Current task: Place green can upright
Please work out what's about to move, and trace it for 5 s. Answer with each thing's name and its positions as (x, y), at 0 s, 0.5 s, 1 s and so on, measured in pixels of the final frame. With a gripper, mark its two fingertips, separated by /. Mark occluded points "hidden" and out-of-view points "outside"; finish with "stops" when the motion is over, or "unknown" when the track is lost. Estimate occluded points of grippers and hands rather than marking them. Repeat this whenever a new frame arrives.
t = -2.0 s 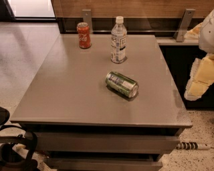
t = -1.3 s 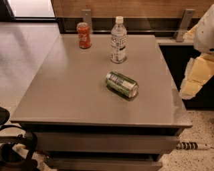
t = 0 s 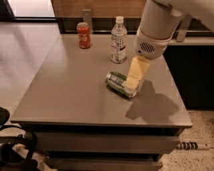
green can: (122, 84) (122, 84) (122, 84) (122, 84) (122, 84) (122, 84) (122, 84) (123, 84) (126, 82) stops
robot gripper with yellow fingers: (129, 91)/(143, 45) (122, 90)/(139, 51) (118, 88)/(136, 50) (108, 87)/(129, 54) (104, 90)/(132, 61) (105, 92)/(133, 63) (106, 94)/(134, 66) (108, 97)/(134, 71) (111, 97)/(133, 74) (118, 91)/(131, 75) (118, 91)/(131, 75)

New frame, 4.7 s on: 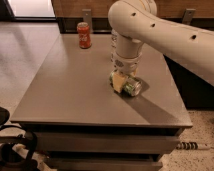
green can: (126, 83) (125, 82) (126, 75) (128, 66) (131, 61) (133, 59) (134, 63) (133, 68) (130, 72) (125, 74) (122, 76)
robot gripper with yellow fingers: (118, 92)/(131, 75) (118, 90)/(131, 74) (118, 84)/(130, 68) (119, 74)/(129, 59) (121, 69)/(130, 54) (124, 67)/(131, 52) (125, 71)/(130, 55) (125, 76)/(128, 59) (122, 79)/(126, 63) (117, 81)/(121, 65) (114, 83)/(119, 67)

